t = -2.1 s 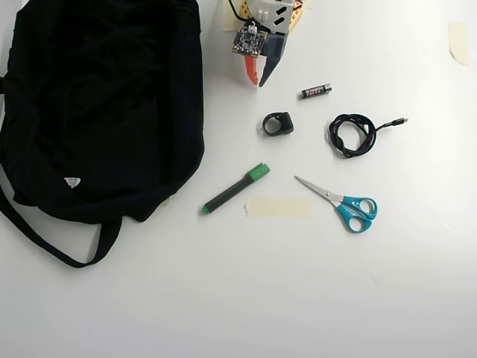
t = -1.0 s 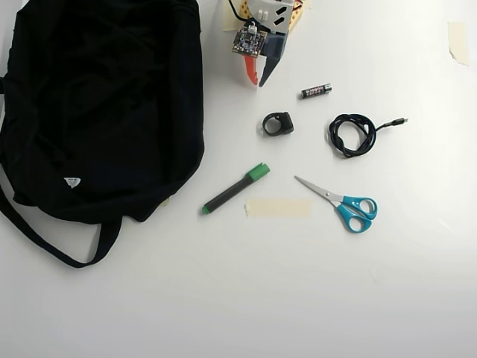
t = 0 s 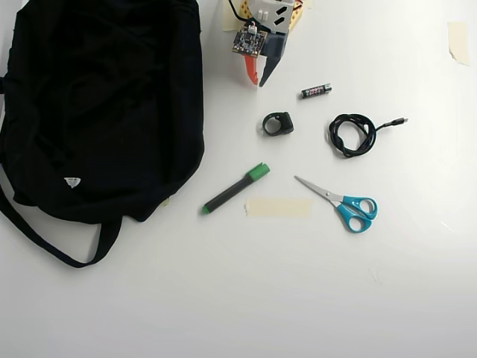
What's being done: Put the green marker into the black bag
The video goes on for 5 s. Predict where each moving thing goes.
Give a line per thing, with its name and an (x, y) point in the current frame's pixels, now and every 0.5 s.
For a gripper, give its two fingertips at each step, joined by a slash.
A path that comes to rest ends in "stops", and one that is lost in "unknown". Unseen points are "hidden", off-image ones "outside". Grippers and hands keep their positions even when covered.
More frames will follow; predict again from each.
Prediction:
gripper: (259, 87)/(259, 87) (258, 91)/(258, 91) (253, 96)/(253, 96) (250, 118)/(250, 118) (243, 157)/(243, 157) (266, 184)/(265, 184) (282, 182)/(282, 182) (283, 196)/(283, 196) (281, 200)/(281, 200) (273, 188)/(273, 188) (273, 172)/(273, 172)

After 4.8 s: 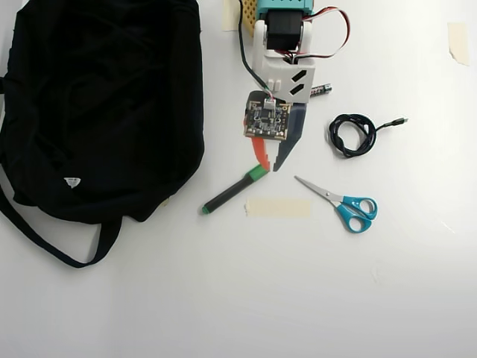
gripper: (273, 176)/(273, 176) (273, 171)/(273, 171) (273, 168)/(273, 168) (273, 168)/(273, 168) (272, 168)/(272, 168) (265, 165)/(265, 165) (261, 165)/(261, 165) (258, 167)/(258, 167) (256, 181)/(256, 181) (247, 180)/(241, 183) (259, 182)/(248, 188)

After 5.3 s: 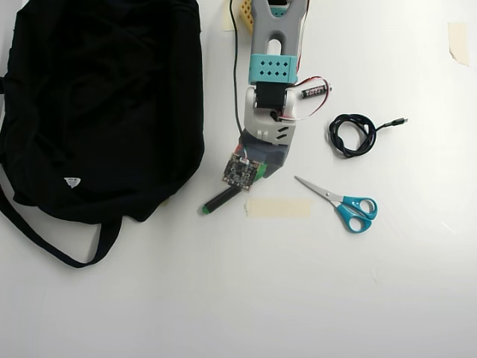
green marker: (236, 189) (236, 189) (236, 189) (236, 189) (236, 189) (236, 188) (235, 186) (238, 186) (247, 183) (250, 186) (249, 187)
gripper: (266, 185)/(249, 194) (260, 195)/(240, 206) (260, 193)/(237, 205) (255, 200)/(233, 211) (254, 202)/(239, 210) (259, 189)/(244, 198) (264, 183)/(249, 193) (264, 182)/(256, 187) (265, 183)/(265, 183) (268, 183)/(260, 189) (263, 182)/(258, 186)

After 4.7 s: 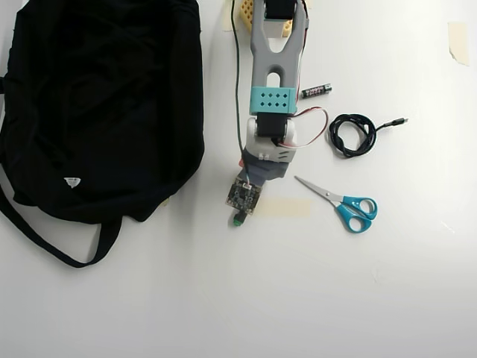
green marker: (250, 188) (248, 187) (247, 184) (246, 180) (248, 184) (250, 179) (256, 177) (256, 175) (180, 154) (106, 80) (95, 67)
gripper: (267, 183)/(258, 189) (263, 182)/(258, 185) (263, 182)/(259, 185) (264, 180)/(259, 183) (265, 181)/(260, 184) (266, 172)/(260, 175) (268, 170)/(263, 173) (267, 167)/(262, 171) (199, 152)/(193, 153) (113, 97)/(106, 94) (104, 67)/(104, 67)

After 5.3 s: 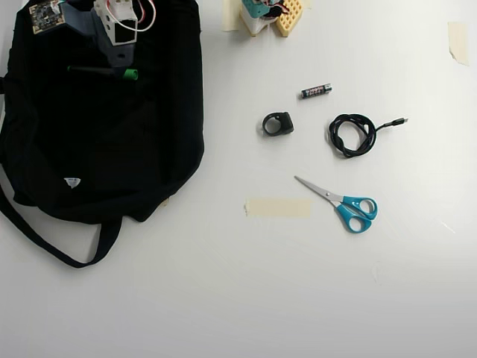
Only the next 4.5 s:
gripper: (107, 80)/(107, 80) (86, 41)/(85, 40) (92, 50)/(53, 23) (210, 74)/(210, 74) (269, 85)/(269, 85) (287, 87)/(287, 87) (281, 86)/(281, 86) stops

